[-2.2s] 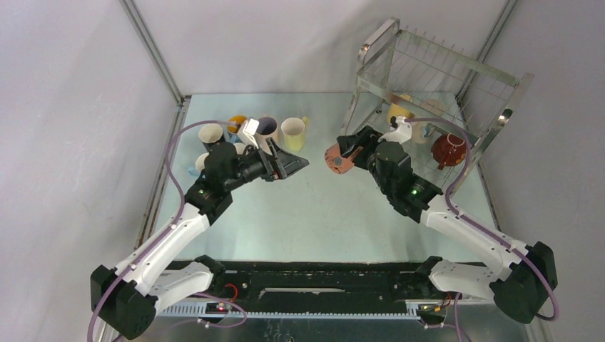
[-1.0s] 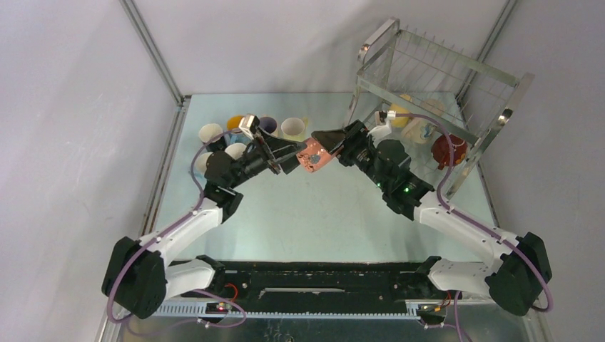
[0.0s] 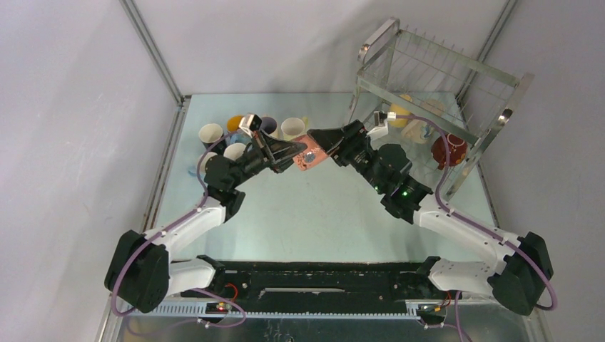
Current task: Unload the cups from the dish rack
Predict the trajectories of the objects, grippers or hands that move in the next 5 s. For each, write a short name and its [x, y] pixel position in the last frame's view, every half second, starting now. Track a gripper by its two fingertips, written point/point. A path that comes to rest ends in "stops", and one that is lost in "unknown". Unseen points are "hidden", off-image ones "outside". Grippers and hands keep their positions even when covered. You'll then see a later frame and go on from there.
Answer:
salmon pink cup: [310, 152] [306, 153] [294, 150] [270, 157] [261, 157] [262, 157] [265, 160] stops
robot's left gripper: [307, 145]/[307, 145] [306, 147]/[306, 147] [294, 144]/[294, 144] [275, 157]/[275, 157] [274, 155]/[274, 155] [275, 155]/[275, 155] [275, 161]/[276, 161] [272, 154]/[282, 154] [271, 141]/[293, 141] stops
robot's right gripper: [309, 132]/[318, 140] [312, 140]/[326, 148] [327, 152]/[343, 158] [352, 173]/[372, 175] [370, 186]/[392, 187] [373, 193]/[396, 195] [372, 193]/[395, 196] [369, 194]/[393, 196] [369, 184]/[394, 189] [378, 177]/[404, 185] [422, 181]/[446, 196]

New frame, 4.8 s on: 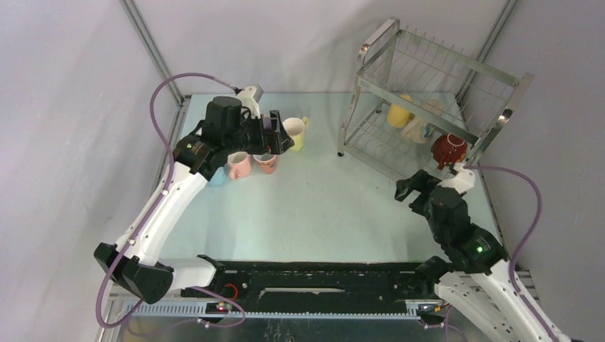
dark red flowered mug: [449, 150] [449, 150] [449, 150] [449, 150] [433, 154] [420, 156] [414, 157] [409, 158] stops
metal dish rack: [430, 113] [430, 113] [430, 113] [430, 113] [415, 110] [402, 107] [397, 107] stops
yellow cup: [400, 111] [400, 111] [400, 111] [400, 111] [393, 109] [388, 108] stops
cream patterned mug: [423, 122] [423, 122] [423, 122] [423, 122] [413, 122] [405, 122] [402, 122] stops
red mug handle piece: [441, 165] [441, 165] [441, 165] [441, 165] [422, 166] [406, 167] [399, 167] [393, 167] stops
robot's left gripper: [268, 142]/[293, 142] [270, 144]/[295, 146] [270, 146]/[294, 148] [271, 146]/[295, 148] [272, 146]/[296, 148] [271, 147]/[295, 149] [271, 147]/[294, 149] [270, 148]/[293, 150] [285, 161]/[306, 162] stops
robot's right gripper: [401, 182]/[426, 193] [441, 182]/[463, 202] [443, 174]/[460, 194] [434, 170]/[453, 186] [399, 175]/[421, 185] [358, 181]/[380, 186] [366, 173]/[388, 179] [430, 174]/[445, 193] [412, 167]/[424, 182] [423, 155]/[433, 169] [425, 147]/[433, 158]

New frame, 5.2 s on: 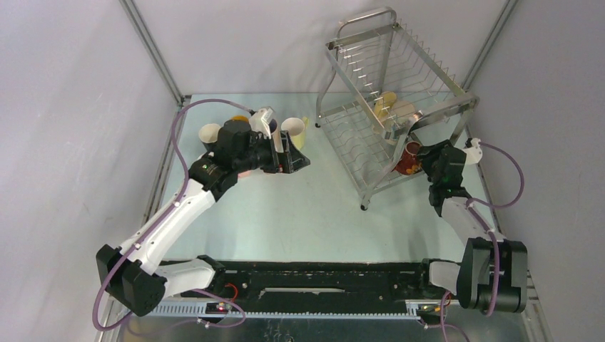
dark red flowered mug: [407, 158] [400, 155] [384, 151] [384, 151] [387, 149] [385, 148] [374, 148] stops
red mug handle piece: [392, 167] [384, 163] [369, 154] [369, 154] [371, 152] [368, 151] [356, 153] hidden hidden hidden hidden
robot's left gripper: [289, 160]/[309, 161] [295, 160]/[315, 161] [311, 166]/[331, 167] [322, 149]/[341, 156] [333, 142]/[350, 153] [340, 137]/[355, 149] [350, 134]/[363, 146] [353, 142]/[363, 152] [354, 146]/[362, 155] [360, 150]/[366, 156] [361, 153]/[364, 156]
robot's right gripper: [422, 148]/[430, 158] [411, 149]/[419, 158] [397, 149]/[405, 158] [406, 143]/[413, 153] [410, 139]/[415, 148] [405, 134]/[409, 142] [390, 136]/[394, 143] [388, 139]/[393, 146] [392, 137]/[397, 144] [403, 138]/[409, 146] [408, 141]/[413, 150]

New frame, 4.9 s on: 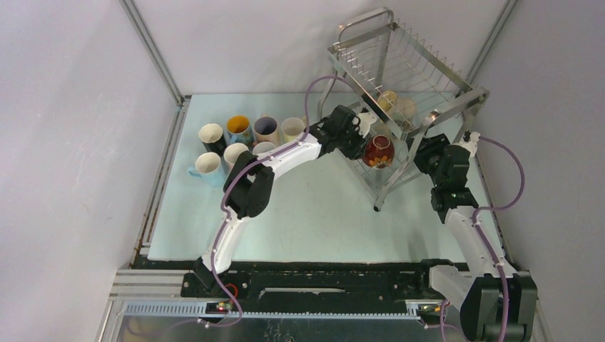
dark red flowered mug: [377, 152] [374, 147] [367, 142] [367, 143] [368, 145] stops
red mug handle piece: hidden hidden hidden hidden [332, 225] [326, 231] [326, 230] [325, 231] [322, 231] [320, 228] [319, 227]
robot's left gripper: [361, 152]/[364, 155] [358, 157]/[359, 157] [352, 152]/[353, 153] [353, 135]/[353, 135] [346, 143]/[346, 143] [344, 149]/[345, 149] [336, 147]/[352, 155] [331, 140]/[353, 148] [339, 120]/[361, 122] [355, 125]/[367, 124] [365, 131]/[373, 130]
robot's right gripper: [407, 140]/[413, 148] [409, 145]/[415, 153] [409, 153]/[415, 162] [415, 164]/[421, 174] [409, 173]/[418, 185] [405, 172]/[413, 184] [403, 158]/[412, 172] [401, 138]/[410, 151] [409, 142]/[415, 152] stops

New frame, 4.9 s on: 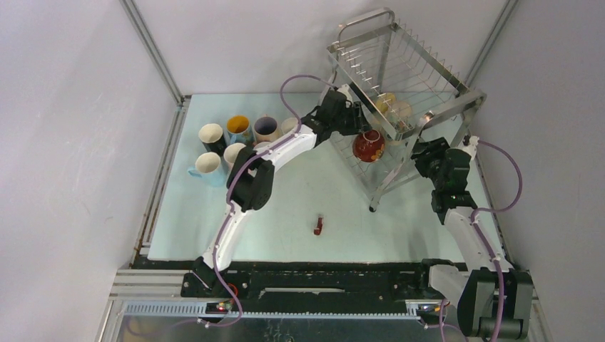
dark red flowered mug: [369, 146] [375, 153] [381, 153] [383, 152] [384, 151] [384, 151] [383, 152] [385, 161] [387, 169] stops
robot's left gripper: [363, 130]/[372, 129] [369, 139]/[377, 138] [372, 144]/[379, 144] [378, 158]/[386, 159] [361, 125]/[368, 125] [375, 123]/[381, 122] [382, 131]/[387, 130] [383, 139]/[388, 137] [389, 151]/[394, 150] [376, 137]/[383, 137] [364, 114]/[374, 116]
robot's right gripper: [409, 143]/[415, 153] [410, 137]/[416, 146] [411, 134]/[418, 144] [410, 133]/[417, 142] [407, 143]/[412, 149] [410, 143]/[414, 147] [404, 149]/[408, 153] [400, 151]/[404, 156] stops

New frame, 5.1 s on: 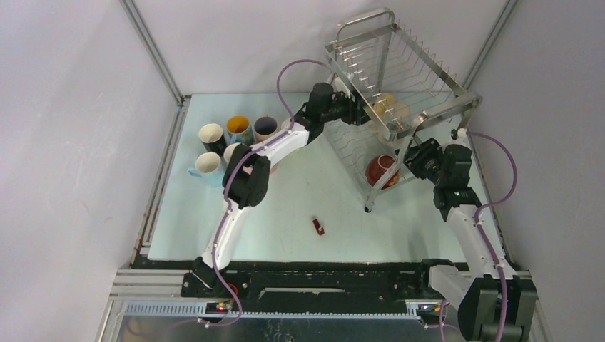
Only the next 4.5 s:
dark red flowered mug: [383, 172] [383, 172] [384, 171] [386, 170] [392, 169] [395, 168] [398, 164] [394, 161] [386, 166] [378, 172]
metal dish rack: [395, 107] [395, 107] [396, 107] [398, 106] [403, 106] [406, 105] [408, 103] [403, 101] [398, 104] [392, 109]
robot's right gripper: [397, 151]/[401, 156] [396, 149]/[401, 154] [400, 138]/[404, 143] [407, 124]/[413, 131] [406, 118]/[412, 128] [411, 110]/[415, 120] [418, 101]/[421, 112] [405, 107]/[410, 116] [391, 122]/[396, 130] [372, 138]/[379, 145]

